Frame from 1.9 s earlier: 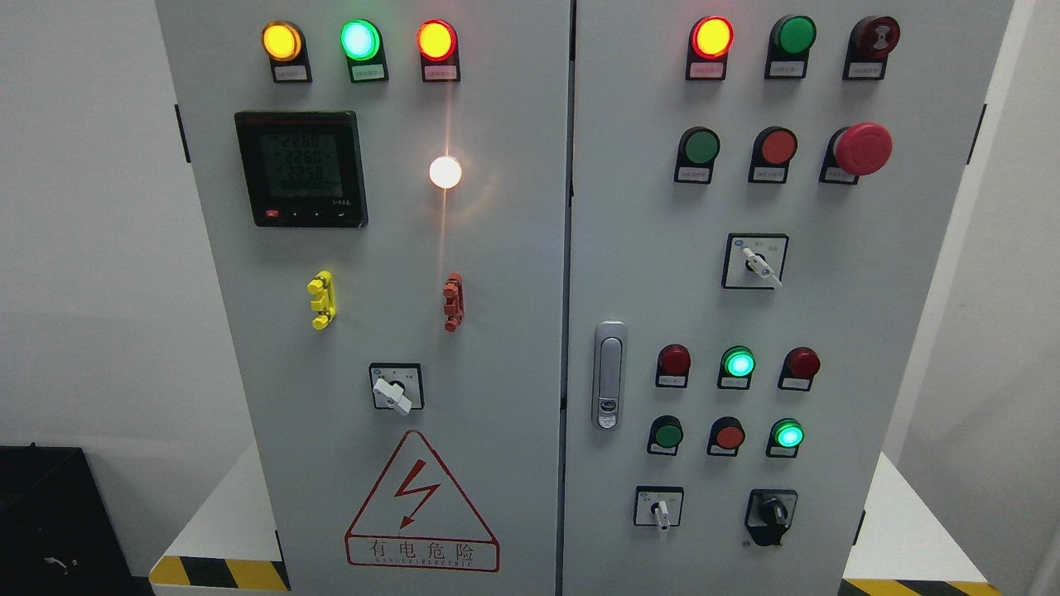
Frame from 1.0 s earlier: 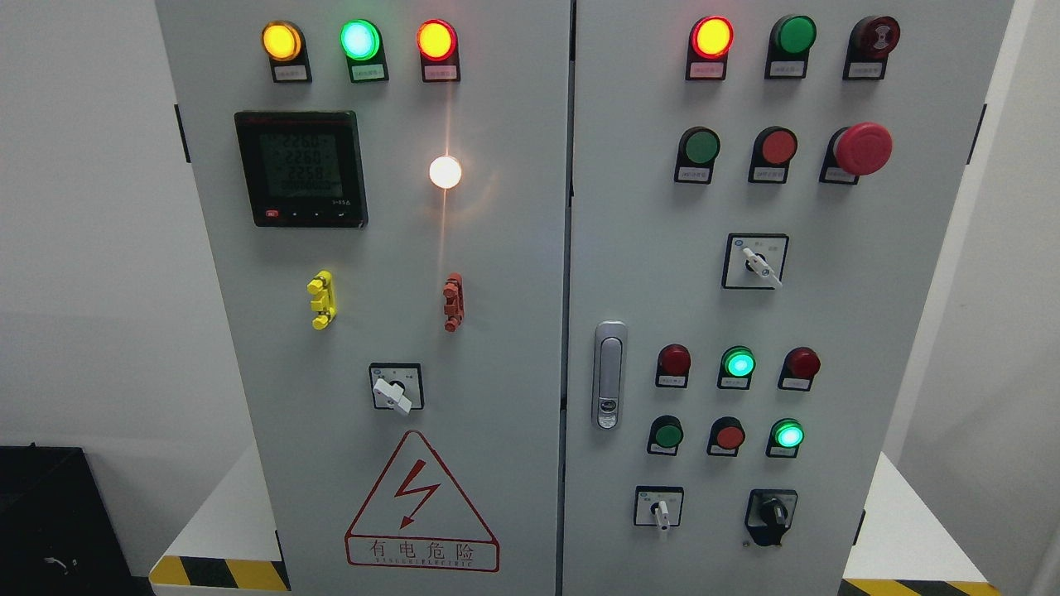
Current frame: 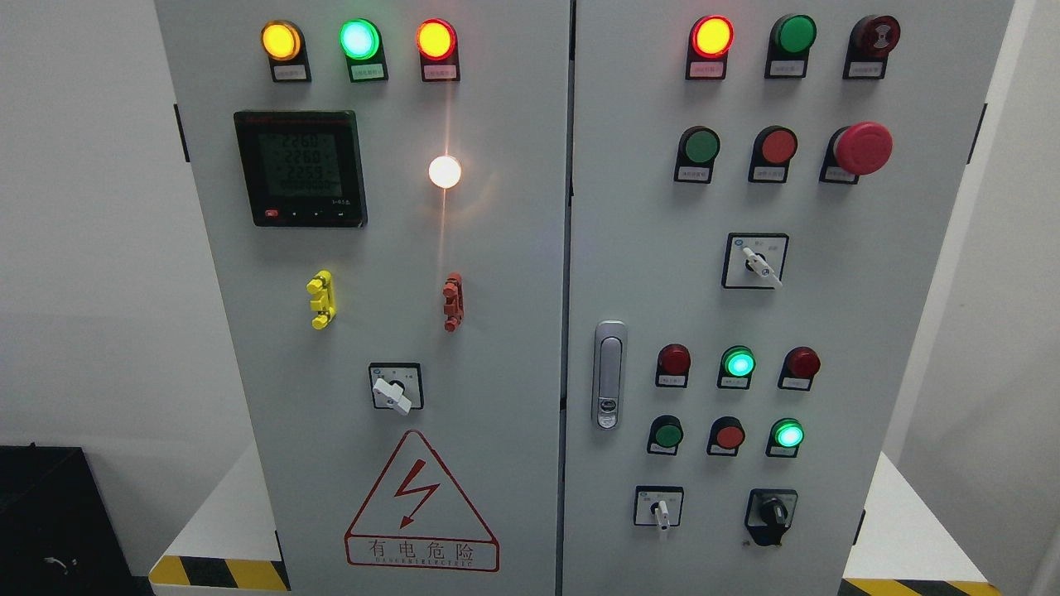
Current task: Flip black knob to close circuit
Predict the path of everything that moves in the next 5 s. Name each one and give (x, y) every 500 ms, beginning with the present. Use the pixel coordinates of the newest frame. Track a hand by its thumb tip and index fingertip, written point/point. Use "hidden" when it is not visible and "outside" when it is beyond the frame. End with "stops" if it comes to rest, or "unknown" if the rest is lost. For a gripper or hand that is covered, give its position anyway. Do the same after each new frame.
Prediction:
right robot hand: outside outside outside outside outside (767, 589)/(830, 583) (762, 570)/(826, 567) (758, 549)/(822, 552) (757, 537)/(820, 539) stops

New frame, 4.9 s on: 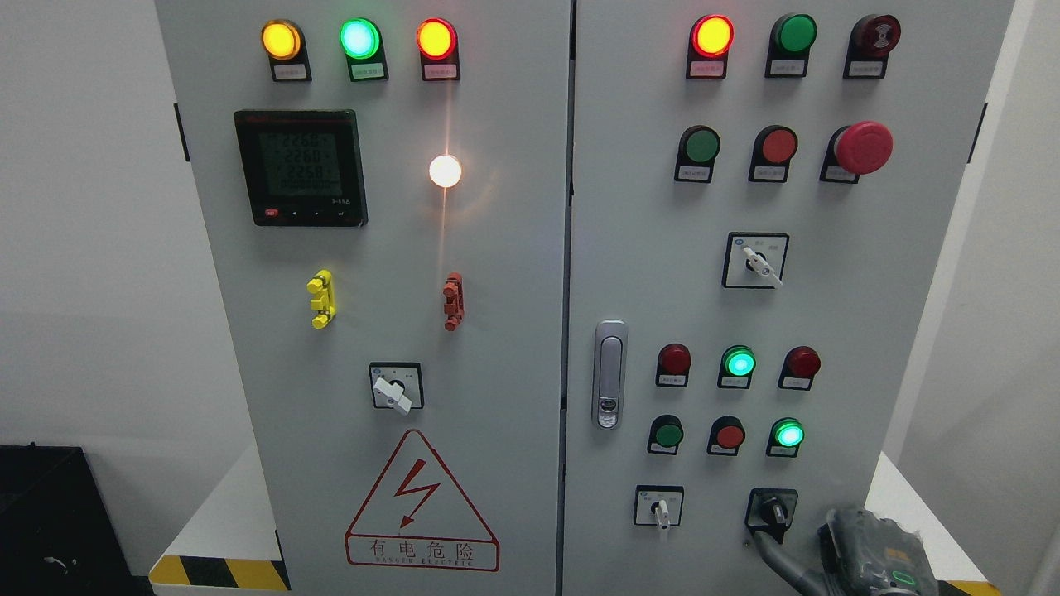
right robot hand: (757, 533)/(823, 533) (759, 532)/(826, 532) (760, 531)/(828, 531) (765, 532)/(832, 530) (773, 535)/(839, 530) (778, 535)/(843, 530) (776, 534)/(842, 528) (760, 537)/(826, 531) (738, 543)/(802, 539) (728, 570)/(793, 561) (734, 580)/(771, 583)

